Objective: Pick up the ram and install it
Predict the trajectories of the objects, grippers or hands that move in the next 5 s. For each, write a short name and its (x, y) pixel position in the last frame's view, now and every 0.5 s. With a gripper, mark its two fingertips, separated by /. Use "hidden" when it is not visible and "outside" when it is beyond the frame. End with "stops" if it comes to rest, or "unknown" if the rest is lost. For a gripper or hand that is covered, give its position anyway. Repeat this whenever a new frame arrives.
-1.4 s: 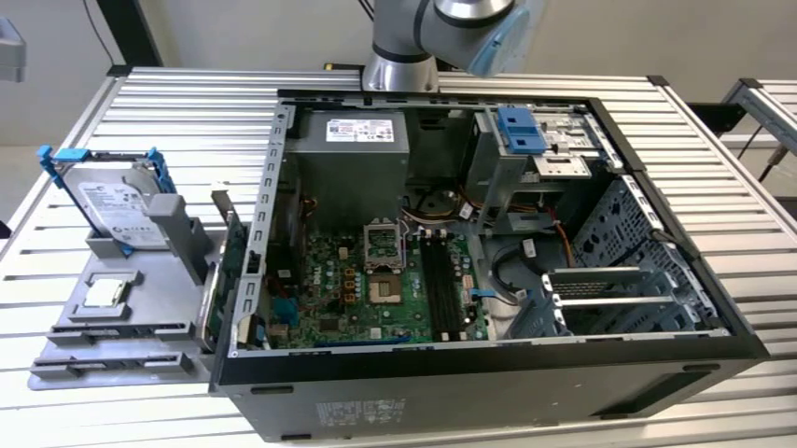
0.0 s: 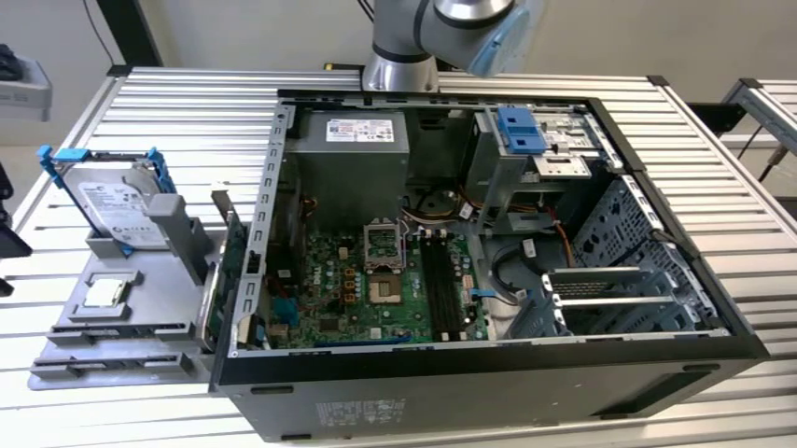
gripper: (13, 220)/outside (21, 227)/outside (27, 234)/outside (34, 241)/outside (40, 248)/outside (46, 255)/(2, 350) (48, 266)/(4, 362) (52, 274)/(9, 369) (58, 280)/(15, 374) (63, 285)/(22, 378) (69, 290)/(29, 382)

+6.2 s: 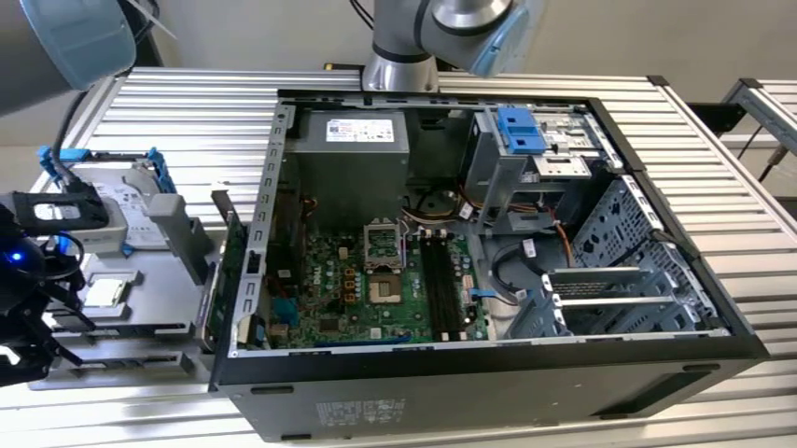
gripper: (81, 301)/(45, 391) (86, 305)/(50, 394) (91, 310)/(55, 397) (96, 314)/(60, 400) (101, 318)/(66, 403) (102, 319)/(67, 404) (102, 319)/(67, 405) (101, 322)/(65, 407) (101, 322)/(65, 408) (91, 367)/(91, 367) (91, 367)/(91, 367)

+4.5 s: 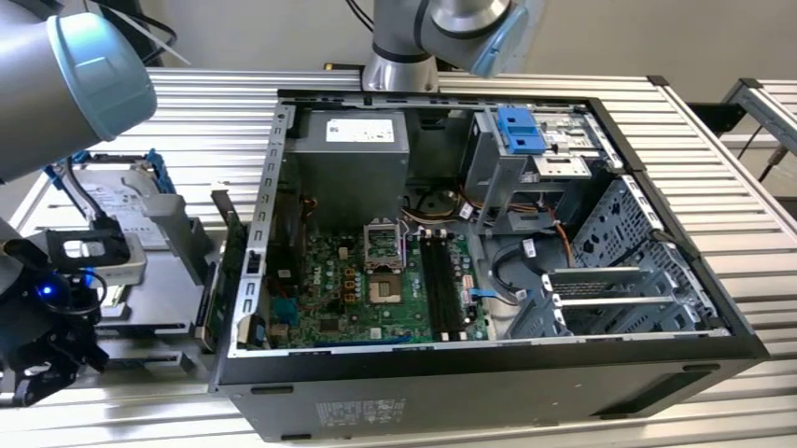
RAM stick: (108, 365) (108, 365) (105, 362) (97, 354) (89, 346) (80, 339) (72, 331) (59, 319) (45, 307) (27, 290) (5, 264)
gripper: (91, 367)/(91, 367) (91, 367)/(91, 367) (91, 367)/(91, 367) (84, 362)/(84, 362) (71, 353)/(71, 353) (60, 343)/(60, 343) (45, 332)/(45, 332) (28, 321)/(28, 321) (10, 308)/(10, 308) outside outside

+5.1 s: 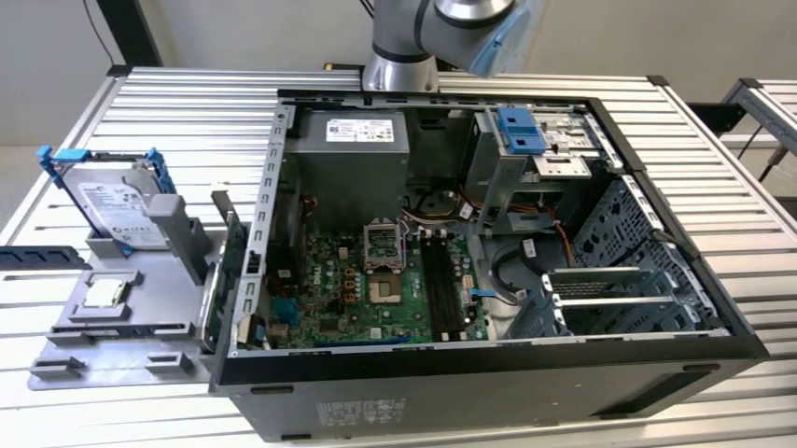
RAM stick: (0, 259) (0, 247) (0, 241) (9, 240) (25, 239) (58, 238) (91, 237) (126, 235) (161, 233) (197, 231) (226, 231)
gripper: outside outside outside outside outside (17, 237)/(17, 237) (55, 236)/(55, 236) (91, 235)/(91, 235) (128, 233)/(128, 233) (163, 231)/(163, 231) (198, 230)/(198, 230)

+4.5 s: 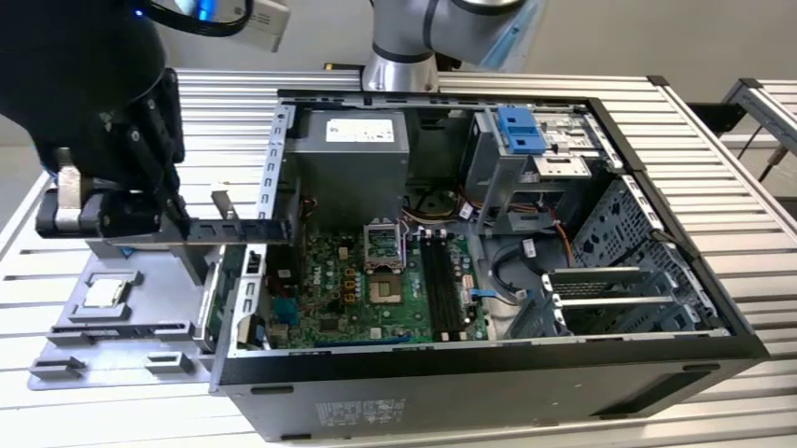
RAM stick: (197, 231) (226, 231) (258, 229) (287, 227) (317, 226) (347, 224) (380, 221) (406, 221) (436, 220) (471, 219) (485, 218)
gripper: (163, 231)/(163, 231) (198, 230)/(198, 230) (231, 228)/(231, 228) (265, 226)/(265, 226) (298, 225)/(298, 225) (330, 223)/(330, 223) (362, 222)/(362, 222) (392, 221)/(392, 221) (423, 219)/(423, 219) (452, 218)/(452, 218) (475, 217)/(475, 217)

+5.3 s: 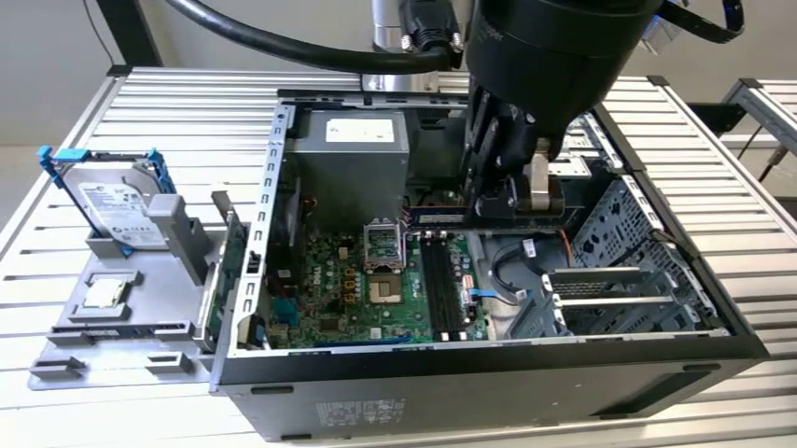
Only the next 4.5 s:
RAM stick: (493, 218) (490, 203) (486, 188) (481, 172) (475, 155) (472, 144) stops
gripper: (477, 217)/(477, 217) (474, 206)/(474, 206) (468, 185)/(468, 185) (462, 168)/(462, 168) (458, 152)/(458, 152) (456, 144)/(456, 144) stops

